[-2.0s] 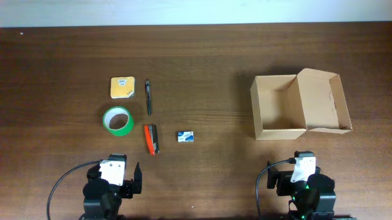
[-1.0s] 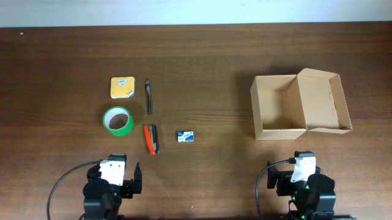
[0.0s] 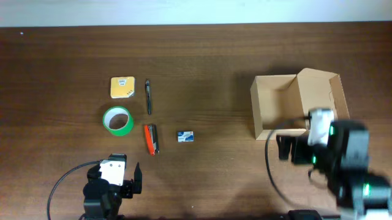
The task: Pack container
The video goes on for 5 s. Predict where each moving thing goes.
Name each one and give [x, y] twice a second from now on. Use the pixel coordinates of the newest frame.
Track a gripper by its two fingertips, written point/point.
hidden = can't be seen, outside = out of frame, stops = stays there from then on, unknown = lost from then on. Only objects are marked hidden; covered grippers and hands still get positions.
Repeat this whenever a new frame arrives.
open cardboard box: [300, 105] [300, 105] [300, 105] [300, 105] [300, 104] [297, 100] [268, 66] [229, 63] [213, 85] [195, 87] [197, 86]
robot's right gripper: [278, 137]/[311, 136] [269, 100]/[299, 101] [249, 105]/[276, 103] [247, 103]/[273, 101] [253, 103]/[265, 101] [259, 106]/[259, 106] [220, 78]/[220, 78] [200, 93]/[200, 93] [205, 119]/[205, 119] [195, 126]/[195, 126] [193, 124]/[193, 124]

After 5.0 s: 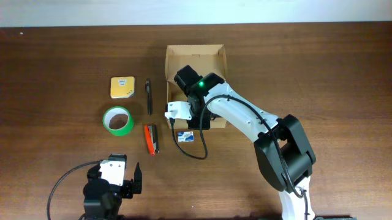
robot's right gripper: [193, 124]/[193, 124] [195, 134]/[195, 113] [195, 126]/[197, 103] [195, 120]/[211, 90] [191, 172]/[204, 142] [167, 174]/[184, 148] [169, 162]/[192, 144] [170, 151]/[195, 138] [170, 149]/[195, 136] [172, 143]/[196, 131] [175, 143]/[197, 133]

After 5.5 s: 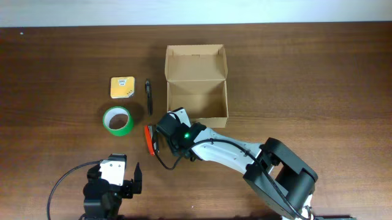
robot's right gripper: [176, 142]/[195, 134] [178, 141]/[195, 134] [179, 140]/[193, 135] [181, 141]/[194, 136] [185, 145]/[197, 139] [185, 144]/[198, 138] [189, 146]/[202, 140] [188, 134]/[201, 128] [188, 112]/[202, 105] [203, 92]/[215, 86] [202, 104]/[213, 98]

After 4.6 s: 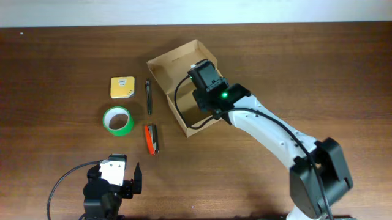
robot's left gripper: [105, 163]/[137, 165] [105, 163]/[137, 165] [105, 163]/[137, 165] [105, 163]/[137, 165] [105, 163]/[137, 165] [105, 163]/[137, 165] [105, 163]/[137, 165] [105, 163]/[137, 165] [103, 163]/[135, 165] [103, 156]/[135, 158] [109, 142]/[141, 144]
robot's right gripper: [203, 93]/[215, 87] [202, 104]/[213, 98] [202, 105]/[213, 101] [198, 108]/[210, 106] [194, 109]/[212, 106] [192, 105]/[213, 101] [188, 91]/[217, 83] [235, 113]/[272, 102] [273, 177]/[305, 161] [268, 182]/[297, 165] [267, 182]/[296, 165]

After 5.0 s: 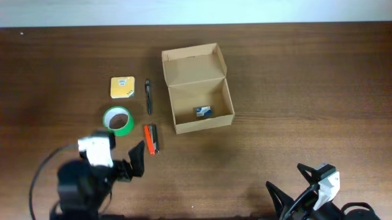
orange and black stapler: [151, 139] [151, 139] [151, 139] [151, 139] [151, 139] [150, 140] [149, 140] [148, 135] [148, 128] hidden hidden
robot's left gripper: [109, 141]/[141, 143] [132, 136]/[158, 132] [134, 146]/[159, 137] [137, 151]/[165, 150] [138, 152]/[164, 150] [144, 149]/[159, 148] [144, 149]/[152, 148] [144, 148]/[152, 147] [144, 128]/[152, 128] [173, 98]/[181, 99] [188, 100]/[195, 105]

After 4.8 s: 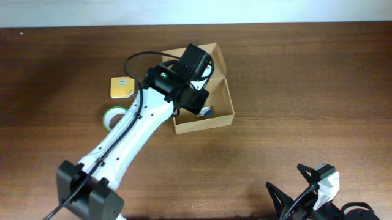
small blue and white staple box: [203, 112] [203, 112] [210, 113] stops
green tape roll: [118, 121] [118, 121] [118, 121] [118, 121] [118, 121] [118, 121] hidden hidden [114, 130] [129, 95] hidden
robot's left gripper: [188, 96]/[195, 100] [188, 105]/[194, 110] [183, 99]/[200, 114] [174, 76]/[198, 96] [114, 92]/[147, 99] [118, 123]/[150, 127] [121, 126]/[150, 129] [116, 127]/[138, 129] [125, 129]/[126, 129] [134, 94]/[135, 94] [190, 78]/[191, 78]

